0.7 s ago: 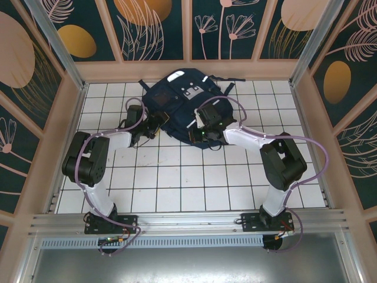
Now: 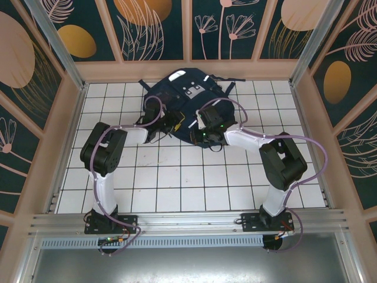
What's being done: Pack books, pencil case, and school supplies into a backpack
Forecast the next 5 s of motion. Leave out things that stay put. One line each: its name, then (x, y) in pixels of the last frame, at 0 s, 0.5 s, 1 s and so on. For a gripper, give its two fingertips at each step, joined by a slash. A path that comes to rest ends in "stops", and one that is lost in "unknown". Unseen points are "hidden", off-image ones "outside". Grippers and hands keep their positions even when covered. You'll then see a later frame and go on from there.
navy blue backpack: (190, 106) (191, 105) (191, 105) (188, 105) (184, 106) (186, 109) (187, 111) (193, 116) (199, 121) (203, 124) (203, 123)
left gripper: (183, 119)/(176, 130) (184, 119)/(176, 129) (183, 120)/(174, 130) (181, 121)/(173, 131) (178, 121)/(172, 132) (182, 123)/(175, 132) (184, 124)/(176, 133) (181, 122)/(173, 132) (179, 119)/(170, 130) (177, 119)/(168, 130) (176, 123)/(168, 132)
right gripper: (193, 142)/(191, 134) (204, 141)/(203, 134) (193, 141)/(193, 135) (183, 141)/(184, 135) (184, 140)/(184, 134) (198, 139)/(199, 131) (210, 137)/(208, 128) (199, 140)/(198, 132) (188, 144)/(187, 136) (188, 146)/(187, 139) (203, 148)/(202, 140)

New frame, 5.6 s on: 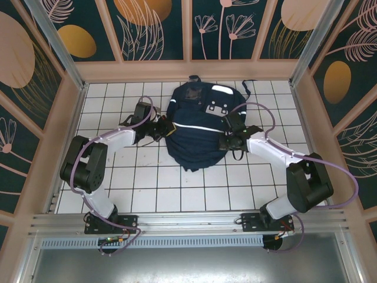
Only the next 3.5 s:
navy blue backpack: (203, 122) (187, 121) stops
left gripper: (175, 128)/(168, 135) (163, 112)/(153, 125) (164, 123)/(154, 135) (166, 132)/(156, 142) (169, 127)/(159, 137) (157, 117)/(148, 125) (133, 120)/(116, 125) (123, 133)/(93, 140)
right gripper: (221, 149)/(221, 141) (185, 150)/(185, 143) (178, 150)/(177, 143) (176, 149)/(175, 142) (193, 142)/(192, 135) (218, 135)/(218, 128) (251, 137)/(253, 127) (251, 143)/(254, 132)

